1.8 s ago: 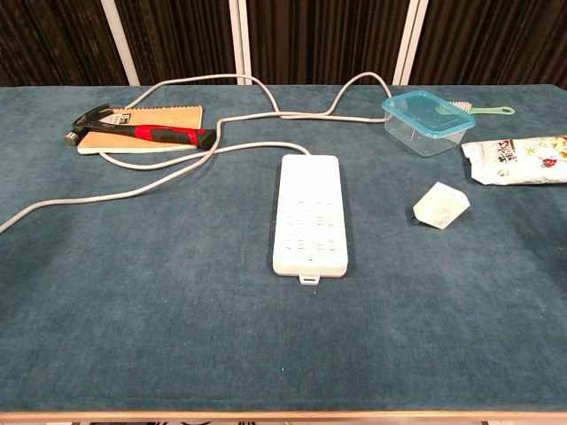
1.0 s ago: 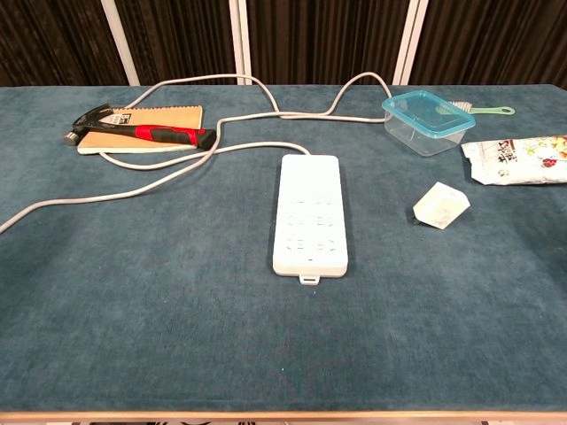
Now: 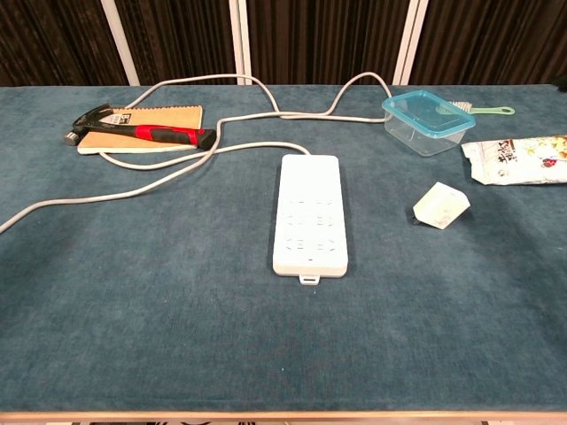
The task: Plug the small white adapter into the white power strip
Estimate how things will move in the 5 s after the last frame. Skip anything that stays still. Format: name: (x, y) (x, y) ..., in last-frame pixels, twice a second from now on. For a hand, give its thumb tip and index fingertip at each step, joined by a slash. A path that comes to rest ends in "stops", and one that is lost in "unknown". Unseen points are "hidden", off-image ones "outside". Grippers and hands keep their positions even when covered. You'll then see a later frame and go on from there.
small white adapter: (440, 205) (440, 205) (440, 205) (440, 206) (439, 205) (435, 194) (414, 172) (378, 158) (364, 151) (355, 154) (340, 166)
five-fingered robot hand: outside outside (452, 203)/(437, 169) (442, 214)/(431, 184) (438, 212)/(433, 184) (433, 197)/(430, 171) (415, 177)/(404, 148) (380, 164)/(366, 134) (360, 156)/(350, 128) (348, 158)/(342, 131) (331, 171)/(327, 143)

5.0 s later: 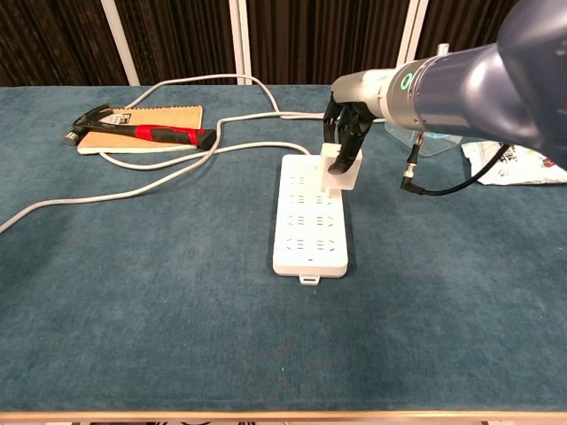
small white adapter: (340, 166) (338, 170) (336, 174) (335, 179) (336, 182) (334, 184) stops
five-fingered robot hand: (331, 171)/(327, 143) (329, 175)/(325, 148) (327, 179)/(323, 152) (325, 183)/(323, 156) (326, 185)/(323, 159) (325, 188)/(321, 161) (323, 188)/(319, 162) (324, 190)/(321, 163) (323, 192)/(319, 164) (322, 192)/(316, 167) (324, 191)/(314, 170)

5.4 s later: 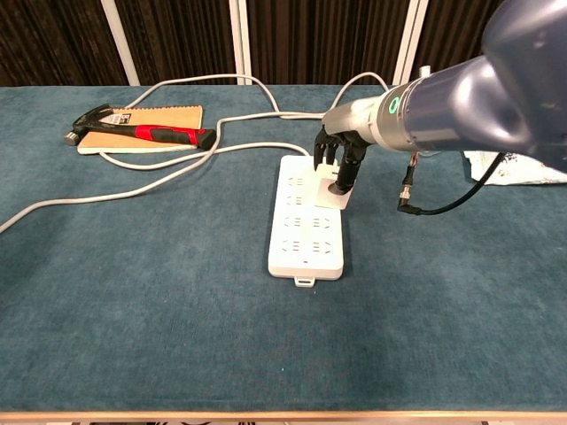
five-fingered robot hand: (332, 189)/(316, 168) (361, 134)/(344, 120) (368, 86)/(353, 77) (374, 104)/(360, 100) (372, 159)/(358, 156) (382, 182)/(368, 181) (376, 197)/(361, 194) (365, 185)/(352, 184) (364, 179)/(351, 178) (356, 178)/(343, 177) (346, 174)/(334, 173)

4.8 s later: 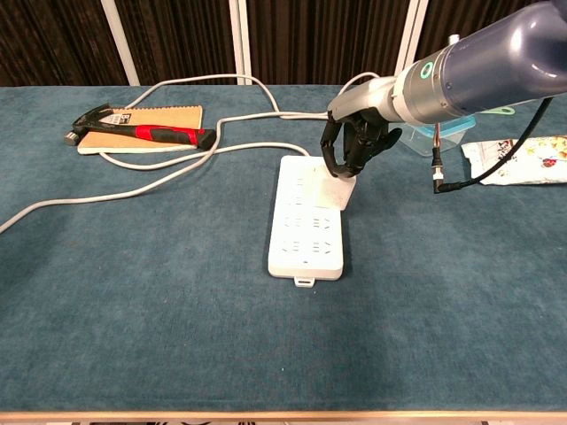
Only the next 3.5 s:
five-fingered robot hand: (351, 174)/(338, 173) (339, 174)/(327, 174) (331, 175)/(319, 174) (329, 175)/(318, 174) (342, 144)/(330, 144) (372, 69)/(361, 71) (544, 39)/(533, 30) outside

